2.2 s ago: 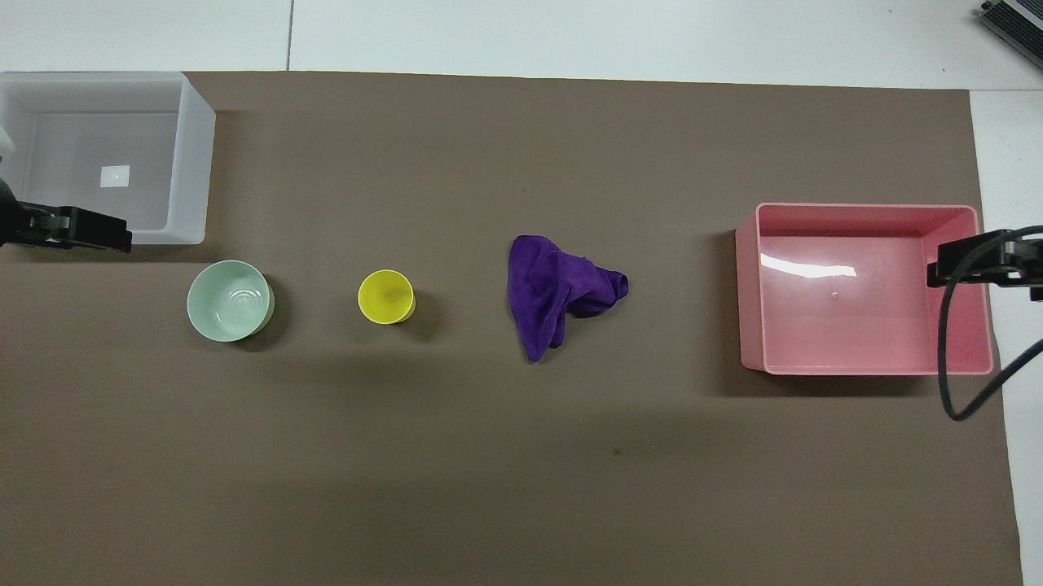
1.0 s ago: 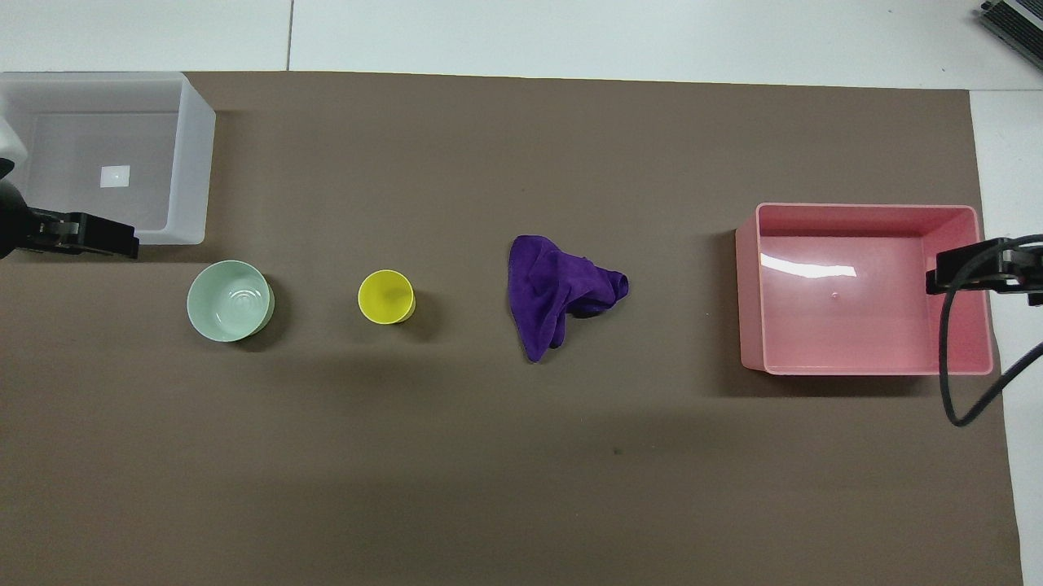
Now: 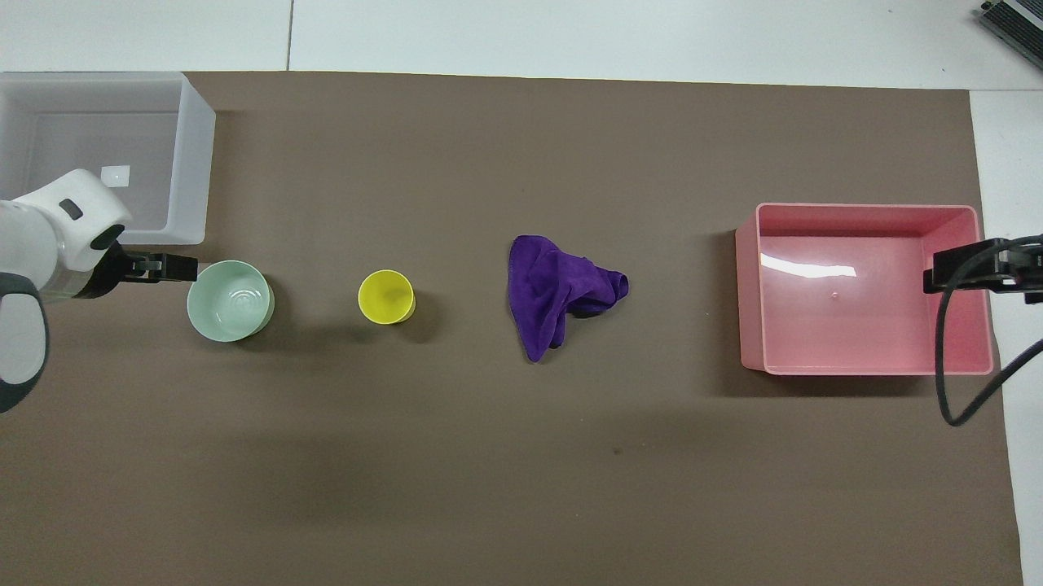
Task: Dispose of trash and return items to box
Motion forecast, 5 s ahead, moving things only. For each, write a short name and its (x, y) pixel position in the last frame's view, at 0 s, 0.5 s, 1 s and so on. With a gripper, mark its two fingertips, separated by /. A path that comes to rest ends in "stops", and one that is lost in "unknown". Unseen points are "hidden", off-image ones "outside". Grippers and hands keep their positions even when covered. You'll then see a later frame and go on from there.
mint green bowl: (230, 301) (230, 301) (230, 301) (235, 282) (184, 223) (116, 158) (103, 146) (99, 150) (109, 159) stops
robot's left gripper: (205, 278)/(139, 277) (231, 290)/(172, 290) (228, 292)/(198, 294) (200, 283)/(198, 283) (148, 220)/(145, 220) (79, 163)/(77, 163) (51, 151)/(49, 152) (72, 163)/(70, 163) (78, 165)/(73, 166) (83, 146)/(28, 153) (135, 167)/(67, 168)
robot's right gripper: (1028, 293)/(931, 283) (1027, 293)/(931, 284) (1027, 294)/(930, 285) (1024, 297)/(929, 287) (1024, 300)/(928, 290) (1023, 301)/(927, 292) (1022, 303)/(926, 294) (1020, 303)/(924, 294) (953, 274)/(864, 267) (787, 252)/(713, 247) (666, 254)/(603, 250)

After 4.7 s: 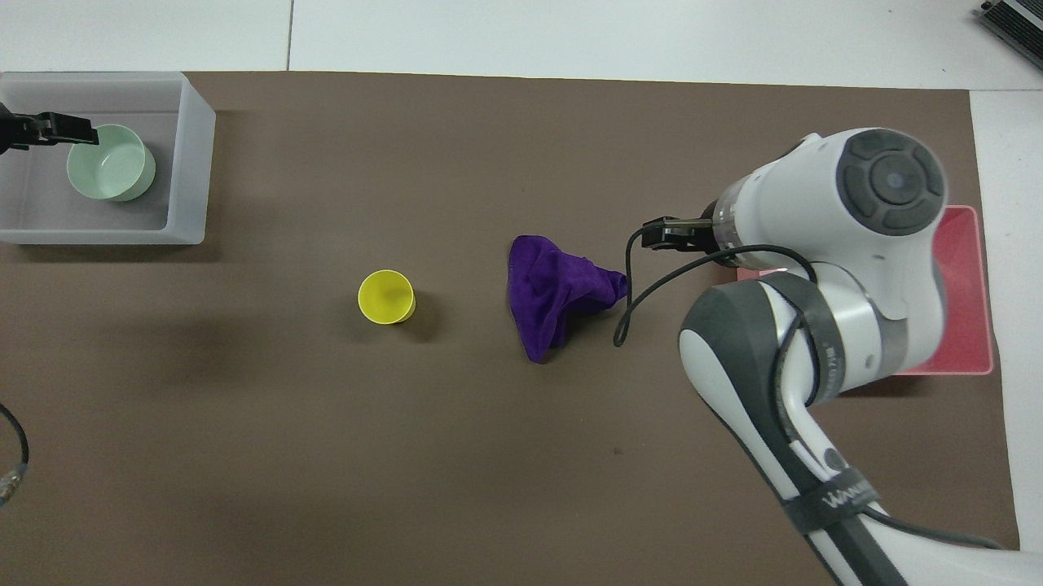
yellow cup: (386, 298) (386, 298) (386, 298) (386, 297) (378, 289) (311, 249) (184, 198) (116, 169) (75, 153) (81, 153) (93, 163)
purple cloth: (561, 293) (561, 293) (561, 293) (561, 293) (567, 294) (603, 287) (647, 277) (690, 265) (812, 256) (885, 263) (869, 271)
robot's left gripper: (90, 138)/(25, 143) (192, 196)/(126, 198) (327, 239)/(273, 243) (378, 285)/(331, 285) (368, 293)/(366, 293) (302, 257)/(301, 257) (142, 195)/(140, 195) (26, 158)/(24, 158) (41, 153)/(39, 153) (60, 161)/(58, 162) (82, 158)/(50, 162)
robot's right gripper: (729, 247)/(660, 243) (634, 264)/(574, 261) (599, 287)/(543, 286) (592, 300)/(553, 300) (589, 299)/(584, 299) (624, 289)/(618, 288) (674, 282)/(667, 281) (769, 260)/(761, 259) (894, 258)/(885, 257) (928, 277)/(920, 276) (898, 270)/(891, 269)

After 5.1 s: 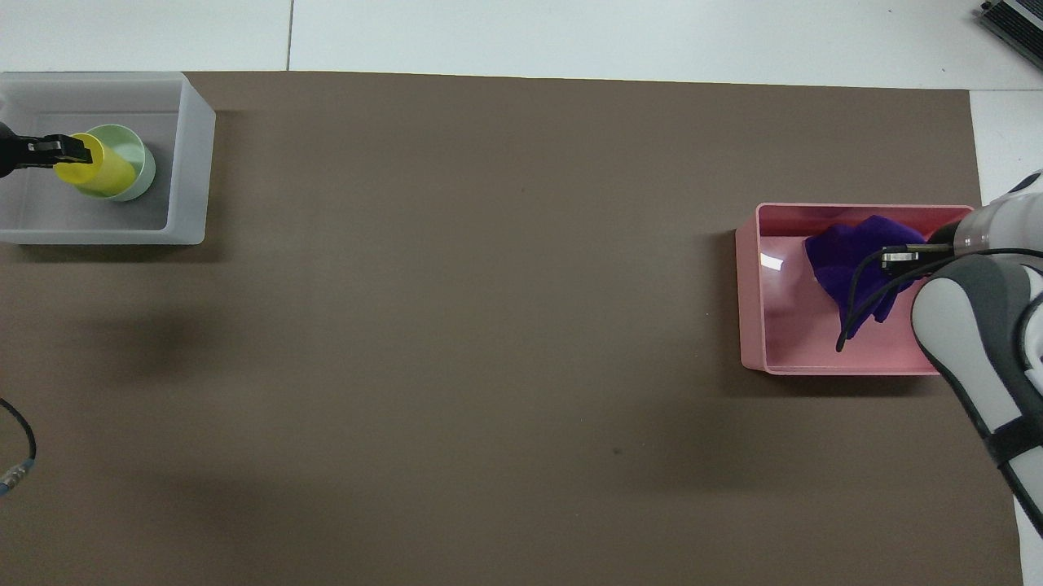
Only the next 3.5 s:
purple cloth: (864, 272) (841, 282) (834, 285) stops
robot's left gripper: (84, 156)/(44, 160) (121, 163)/(54, 161) (173, 236)/(102, 230) (155, 243)/(73, 232) (132, 248)/(45, 236) (134, 266)/(47, 260) (126, 264)/(37, 263) (129, 266)/(40, 264)
robot's right gripper: (893, 272)/(886, 271) (863, 283)/(857, 283) (872, 289)/(839, 288) (892, 265)/(829, 264) (853, 262)/(787, 256) (903, 261)/(824, 253) (996, 273)/(901, 264) outside/(943, 277)

